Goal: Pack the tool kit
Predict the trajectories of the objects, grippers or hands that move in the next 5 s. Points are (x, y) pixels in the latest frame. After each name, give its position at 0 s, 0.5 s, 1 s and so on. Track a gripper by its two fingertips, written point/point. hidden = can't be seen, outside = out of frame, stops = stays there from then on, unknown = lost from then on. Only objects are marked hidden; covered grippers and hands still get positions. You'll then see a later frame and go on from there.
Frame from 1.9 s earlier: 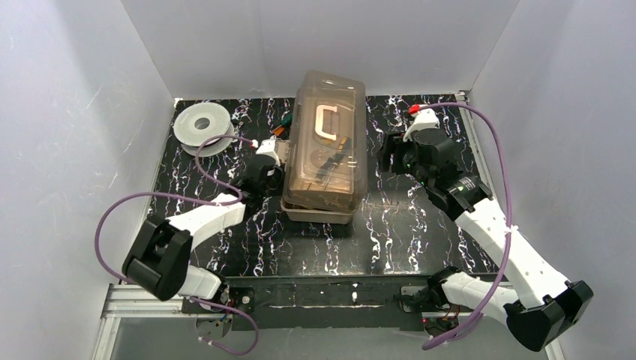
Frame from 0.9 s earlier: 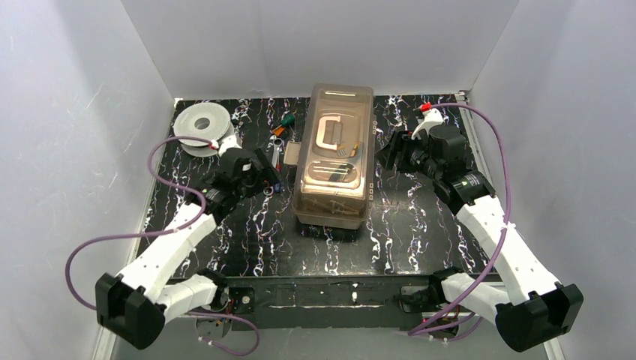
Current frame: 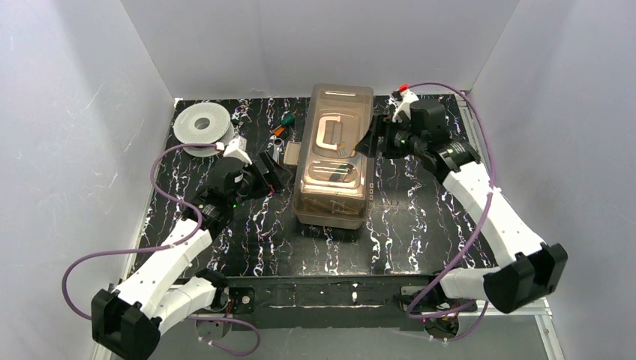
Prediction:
blue and red screwdriver: (278, 174) hidden (278, 174) (278, 174) (278, 174) (280, 174) (291, 171) stops
left gripper: (264, 152)/(288, 180) (291, 151)/(320, 177) (286, 155)/(313, 180) (237, 150)/(275, 171) (233, 152)/(268, 172) (238, 157)/(267, 174) (261, 167)/(271, 175) (280, 166)/(282, 170) (290, 166)/(290, 170) (293, 158)/(293, 163) (295, 153)/(295, 158)
right gripper: (375, 117)/(357, 150) (383, 115)/(369, 149) (389, 112)/(378, 146) (367, 108)/(361, 143) (362, 124)/(359, 143) (361, 139)/(359, 143) stops

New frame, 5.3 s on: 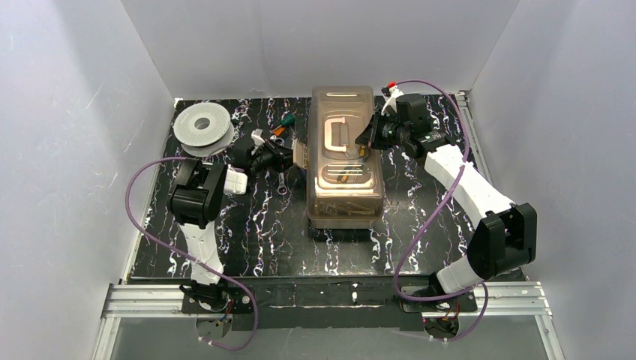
translucent brown toolbox: (345, 157) (352, 156) (354, 156) stops
left gripper: (295, 153)/(295, 158) (308, 149)/(305, 155) (312, 155)/(307, 159) (314, 161)/(309, 164) (316, 166)/(311, 169) (317, 166)/(313, 170) (299, 159)/(297, 165) (277, 152)/(287, 186) (241, 168)/(271, 181) (216, 178)/(259, 177) (210, 179)/(253, 176)
right gripper: (358, 138)/(356, 142) (361, 137)/(359, 141) (362, 137)/(360, 141) (364, 136)/(362, 140) (365, 136)/(363, 140) (370, 137)/(368, 141) (396, 134)/(394, 140) (425, 150)/(413, 180) (417, 166)/(409, 191) (416, 175)/(409, 196) (425, 172)/(416, 193)

